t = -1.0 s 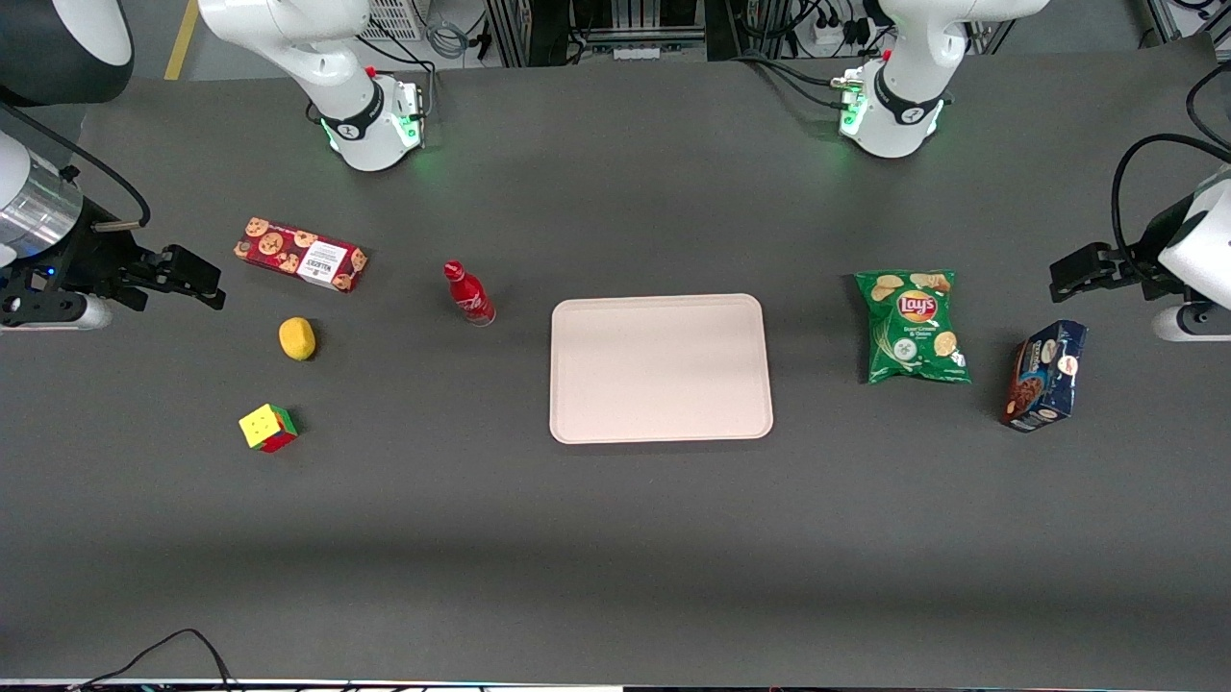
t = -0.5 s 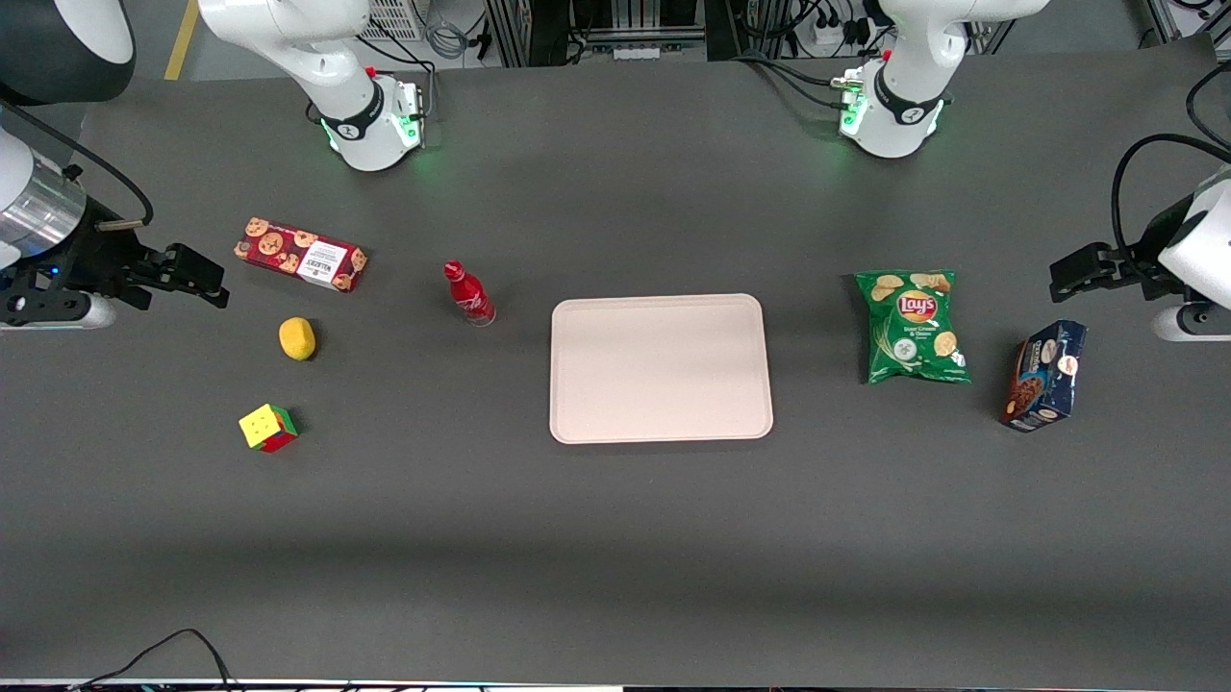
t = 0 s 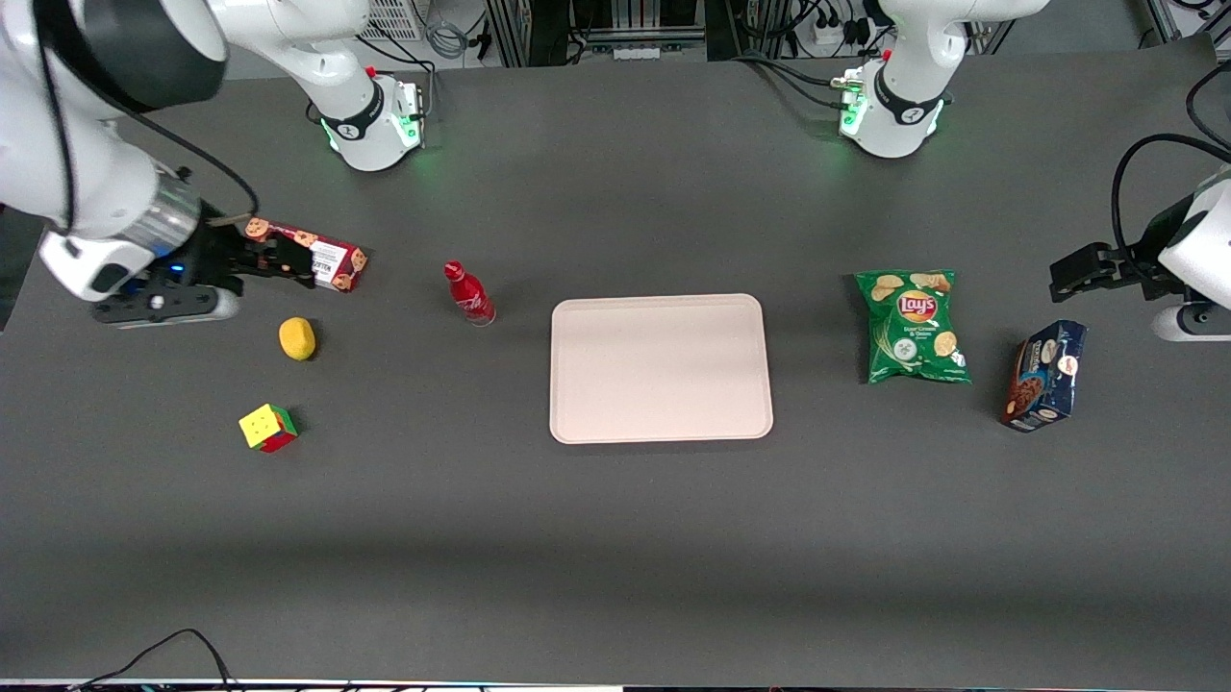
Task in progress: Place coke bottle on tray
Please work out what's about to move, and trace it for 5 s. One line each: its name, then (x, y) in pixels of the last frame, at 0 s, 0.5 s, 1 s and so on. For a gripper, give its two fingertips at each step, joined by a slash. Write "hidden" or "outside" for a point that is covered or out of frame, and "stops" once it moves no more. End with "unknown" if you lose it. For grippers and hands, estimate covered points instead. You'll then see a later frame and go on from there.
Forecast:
red coke bottle: (469, 294) (469, 294) (469, 294) (469, 294) (469, 294) (469, 294) (466, 293) (459, 289) (452, 286) (477, 298) (537, 326)
gripper: (241, 289)/(308, 282) (343, 275)/(405, 269) (401, 277)/(457, 269) (421, 273)/(475, 265) (424, 275)/(477, 268) (436, 275)/(479, 268) (451, 275)/(468, 272) (445, 269)/(463, 267) (423, 254)/(443, 252) (428, 255)/(451, 253) (511, 295)/(533, 296)

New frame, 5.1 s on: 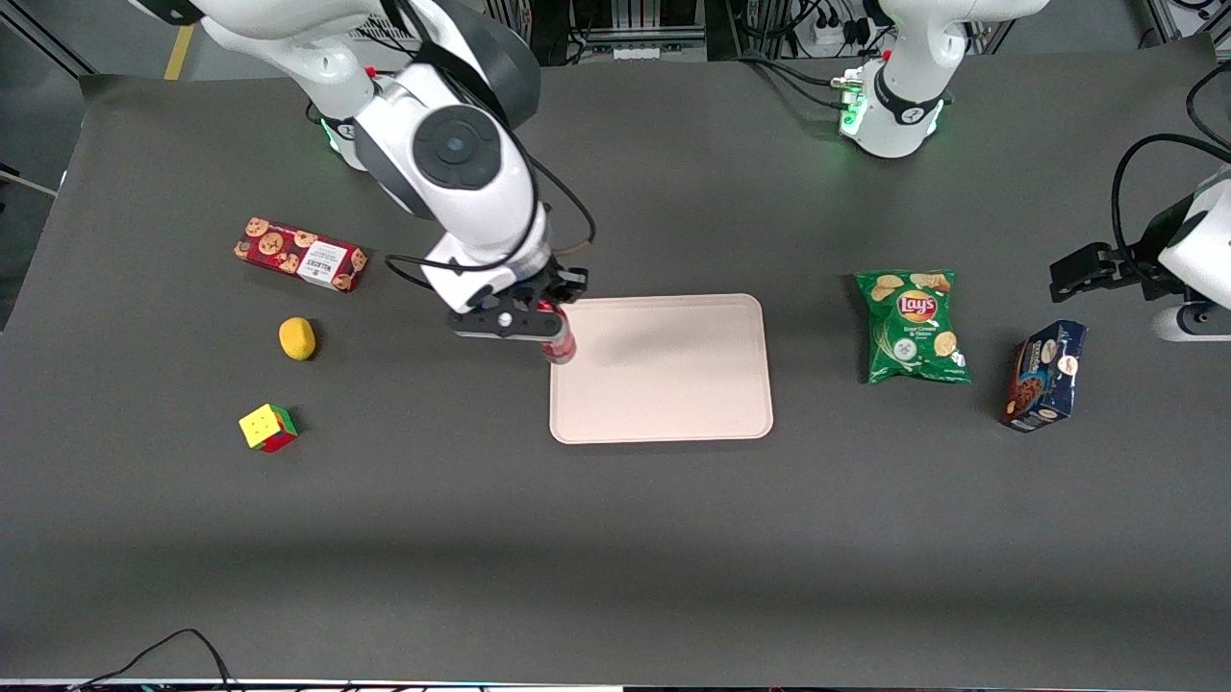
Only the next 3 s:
red coke bottle: (554, 334) (575, 349) (589, 358) stops
gripper: (535, 304)/(556, 305) (580, 337)/(600, 338) (577, 341)/(595, 342) (573, 341)/(598, 343) (543, 346)/(600, 354) (395, 315)/(461, 325) (204, 271)/(273, 272)

